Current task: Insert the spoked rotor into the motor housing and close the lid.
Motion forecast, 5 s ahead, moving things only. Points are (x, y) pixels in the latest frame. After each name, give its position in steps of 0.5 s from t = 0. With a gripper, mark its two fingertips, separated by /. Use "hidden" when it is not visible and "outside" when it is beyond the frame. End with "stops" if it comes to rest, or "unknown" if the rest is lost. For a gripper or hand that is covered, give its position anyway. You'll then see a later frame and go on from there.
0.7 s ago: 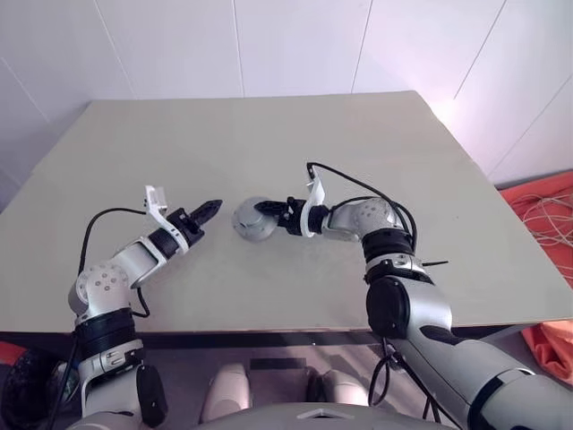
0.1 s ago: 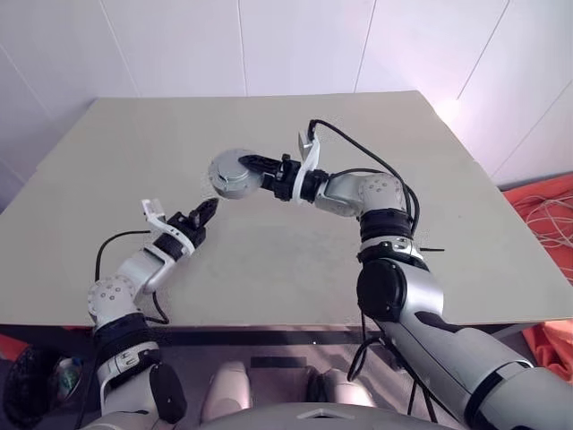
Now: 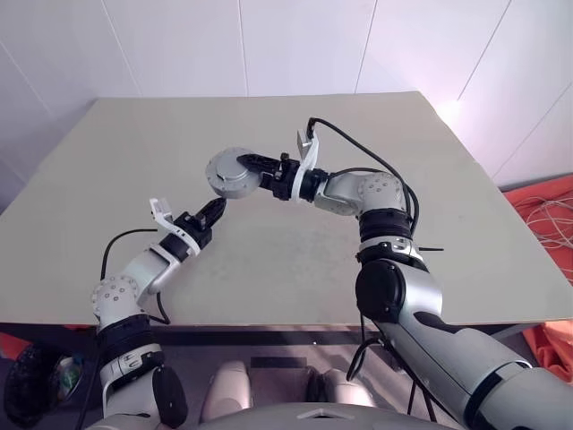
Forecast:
round silver motor housing: (234, 173) (235, 175) (237, 177) (236, 178) (232, 180) (232, 180) (228, 181) (206, 198) (177, 222) (160, 230) (127, 240)
left gripper: (226, 198)/(224, 204) (221, 186)/(223, 202) (217, 174)/(223, 199) (222, 167)/(228, 196) (231, 165)/(233, 193) (231, 165)/(230, 189) (227, 167)/(226, 190) (205, 183)/(204, 204) (176, 207)/(177, 226) (154, 213)/(157, 232) (103, 225)/(113, 245)
right gripper: (235, 159)/(242, 176) (236, 161)/(242, 178) (237, 164)/(243, 180) (236, 165)/(243, 182) (233, 166)/(240, 183) (233, 165)/(240, 183) (233, 163)/(245, 181) (244, 160)/(261, 179) (258, 162)/(274, 180) (258, 165)/(273, 184) (258, 168)/(273, 186)

